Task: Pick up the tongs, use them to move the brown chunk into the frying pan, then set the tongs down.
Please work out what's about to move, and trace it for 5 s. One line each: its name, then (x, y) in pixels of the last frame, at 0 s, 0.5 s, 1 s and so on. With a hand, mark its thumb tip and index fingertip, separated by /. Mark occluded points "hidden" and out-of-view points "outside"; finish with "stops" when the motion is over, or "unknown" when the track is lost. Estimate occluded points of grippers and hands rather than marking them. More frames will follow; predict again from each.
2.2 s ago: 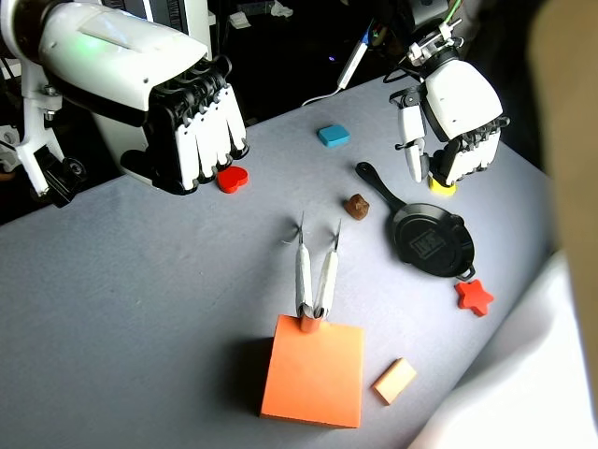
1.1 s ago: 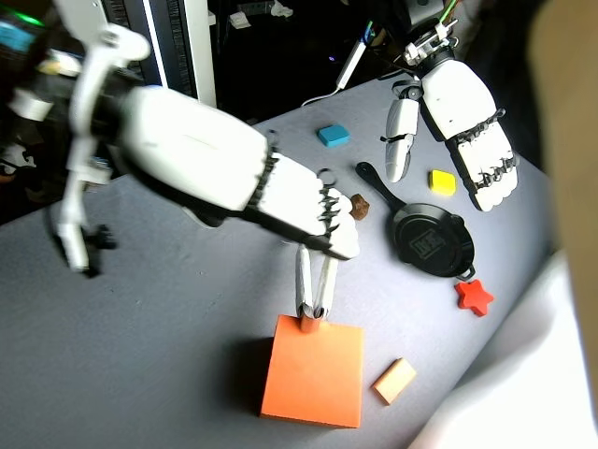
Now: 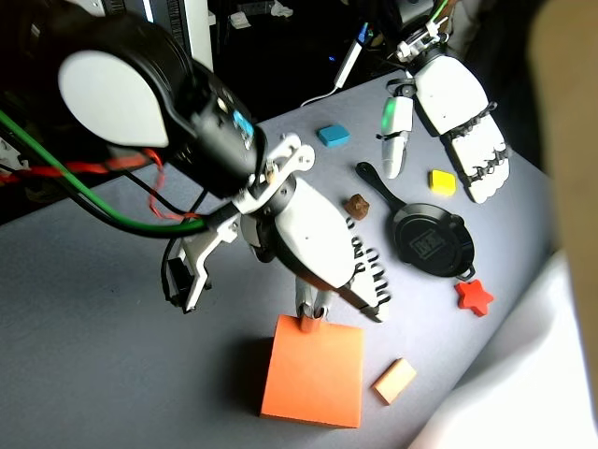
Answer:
white metal tongs: (316, 269) (316, 269) (316, 269) (316, 269) (317, 268) (318, 268) (326, 234) (326, 206) (326, 196) (334, 192) (335, 194)
large orange box: (313, 372) (313, 372) (313, 372) (312, 373) (305, 378) (299, 383) stops
left robot hand: (284, 264)/(370, 275) (292, 280)/(369, 289) (296, 285)/(370, 293) (300, 287)/(368, 291) (302, 288)/(356, 289) (305, 288)/(344, 286) (310, 251)/(350, 253) (307, 218)/(342, 225) (306, 205)/(336, 215) (315, 202)/(344, 210) (316, 204)/(345, 211)
right robot hand: (391, 177)/(477, 201) (364, 174)/(444, 206) (371, 174)/(450, 200) (375, 172)/(451, 193) (377, 172)/(452, 193) (379, 171)/(453, 192) (388, 172)/(462, 190) (404, 172)/(480, 186) (423, 170)/(502, 182) (428, 169)/(508, 180) (427, 169)/(508, 179)

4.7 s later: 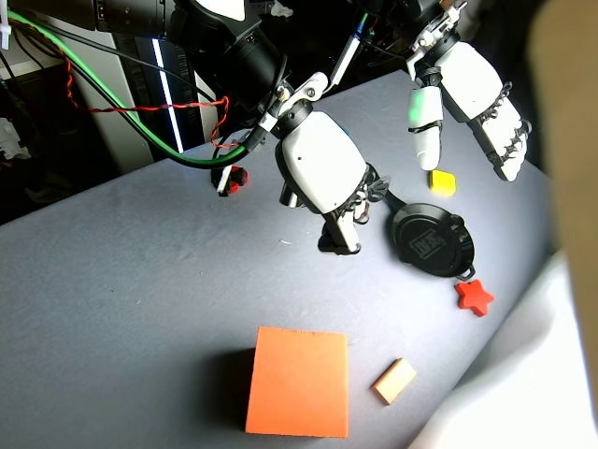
white metal tongs: (336, 191) (334, 197) (331, 203) (329, 208) (328, 207) (322, 206) (334, 207) (377, 215) (399, 225) (397, 222) (395, 218)
brown chunk: (356, 207) (356, 207) (356, 207) (357, 207) (359, 210) (357, 212) (374, 213) (419, 218) (437, 226) (431, 234) (425, 241)
left robot hand: (318, 201)/(348, 208) (316, 206)/(344, 213) (314, 211)/(340, 219) (312, 215)/(336, 223) (312, 213)/(332, 219) (306, 210)/(322, 214) (316, 208)/(332, 212) (360, 215)/(376, 224) (382, 225)/(398, 237) (378, 222)/(393, 237) (375, 218)/(389, 237)

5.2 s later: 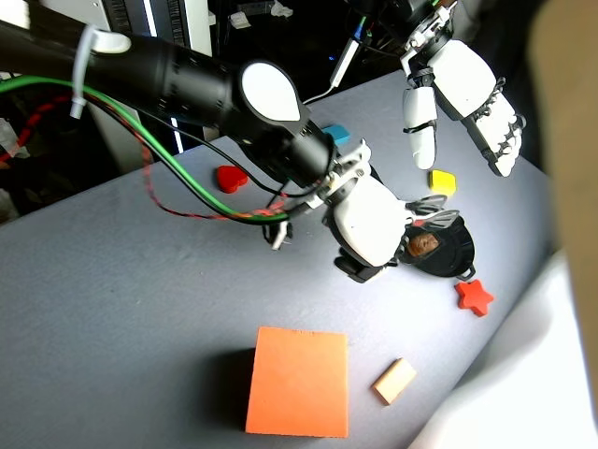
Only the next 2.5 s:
white metal tongs: (394, 217) (331, 196) (278, 211) (280, 224) (278, 228) (275, 232)
left robot hand: (374, 217)/(387, 238) (301, 197)/(318, 217) (249, 208)/(263, 234) (258, 223)/(292, 255) (242, 212)/(280, 239) (227, 202)/(268, 222)
right robot hand: (425, 168)/(504, 175) (412, 167)/(488, 177) (390, 167)/(460, 182) (389, 166)/(461, 181) (382, 164)/(452, 181) (376, 162)/(443, 182)

